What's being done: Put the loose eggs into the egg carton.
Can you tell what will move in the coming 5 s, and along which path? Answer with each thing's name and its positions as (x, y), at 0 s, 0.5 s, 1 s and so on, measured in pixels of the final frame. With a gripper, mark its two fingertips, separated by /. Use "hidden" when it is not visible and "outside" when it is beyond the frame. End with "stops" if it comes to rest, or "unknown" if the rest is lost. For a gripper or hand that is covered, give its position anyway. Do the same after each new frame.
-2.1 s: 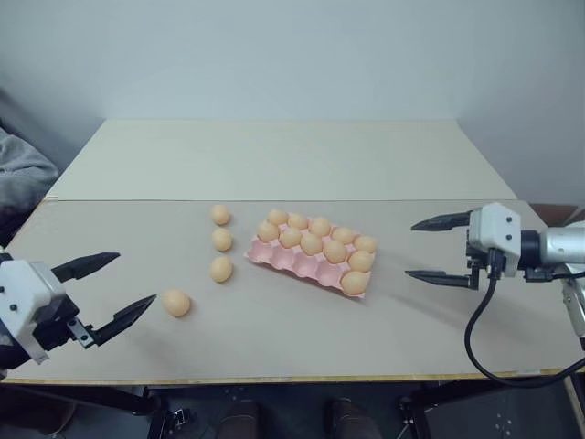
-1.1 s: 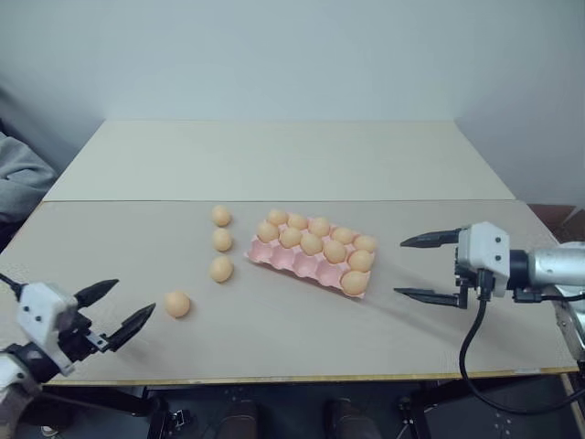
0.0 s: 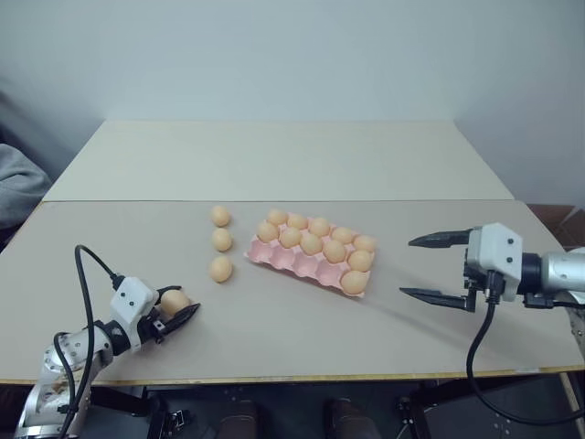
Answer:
brown egg: (175, 304) (193, 267) (277, 251) (325, 264) (331, 271) stops
brown egg: (221, 269) (221, 269) hidden hidden (221, 269) (221, 269) (221, 269) (221, 269) (224, 270) (234, 265) (253, 254)
left gripper: (181, 287)/(200, 304) (205, 251)/(221, 272) (290, 238)/(300, 262) (335, 238)/(344, 271) (310, 224)/(322, 263) (244, 233)/(263, 267) (189, 254)/(217, 279) (213, 250)/(241, 273) (226, 257)/(250, 275) (246, 251)/(257, 264) (269, 239)/(278, 256)
right gripper: (408, 243)/(399, 289) (411, 249)/(403, 296) (414, 257)/(402, 304) (422, 259)/(405, 306) (426, 256)/(408, 303) (416, 254)/(405, 305) (403, 253)/(400, 309) (406, 249)/(401, 303) (412, 245)/(405, 299) (414, 246)/(406, 300) (417, 248)/(407, 302)

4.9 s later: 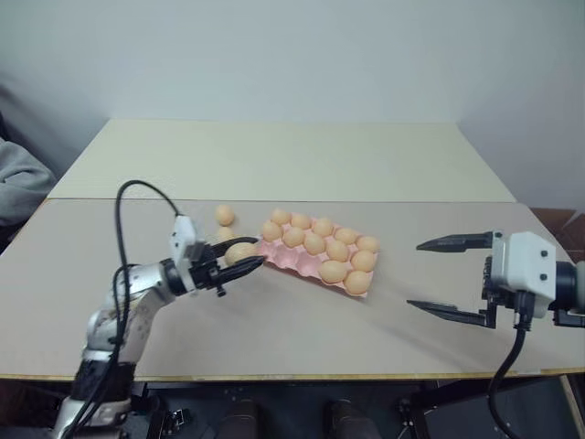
brown egg: (241, 255) (301, 250) (303, 262) stops
brown egg: (222, 240) (222, 240) (222, 240) (222, 240) (222, 240) (222, 240) (233, 237) (247, 235) (269, 237) (282, 249) (281, 254)
left gripper: (258, 240)/(267, 257) (316, 238)/(324, 254) (315, 230)/(328, 262) (277, 226)/(297, 252) (240, 225)/(267, 242) (203, 225)/(236, 231) (226, 223)/(252, 233) (250, 221)/(268, 234) (277, 223)/(290, 239) (288, 230)/(302, 251) (258, 215)/(284, 237)
right gripper: (416, 248)/(407, 301) (422, 251)/(409, 305) (426, 253)/(410, 307) (417, 247)/(404, 301) (407, 242)/(395, 295) (396, 237)/(387, 289) (401, 238)/(391, 290) (405, 239)/(393, 290) (409, 240)/(396, 293) stops

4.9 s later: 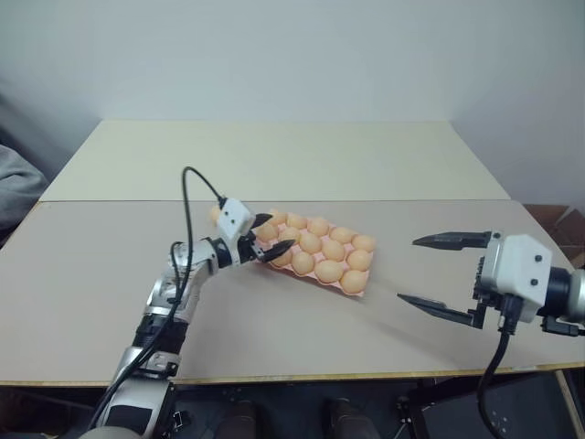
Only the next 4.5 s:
brown egg: (220, 215) (220, 215) (220, 215) (222, 215) (234, 221) (250, 228) (265, 235) (259, 245) stops
left gripper: (272, 216)/(295, 241) (202, 213)/(237, 224) (196, 201)/(230, 204) (210, 205)/(238, 211) (227, 212)/(250, 221) (244, 218)/(264, 229) (261, 224)/(278, 238) (256, 214)/(277, 235) (215, 238)/(236, 266) (179, 246)/(201, 280)
right gripper: (412, 242)/(397, 294) (402, 238)/(391, 291) (397, 238)/(388, 291) (405, 238)/(394, 291) (411, 239)/(398, 292) (415, 241)/(401, 294) (420, 243)/(403, 296) (420, 239)/(402, 291) stops

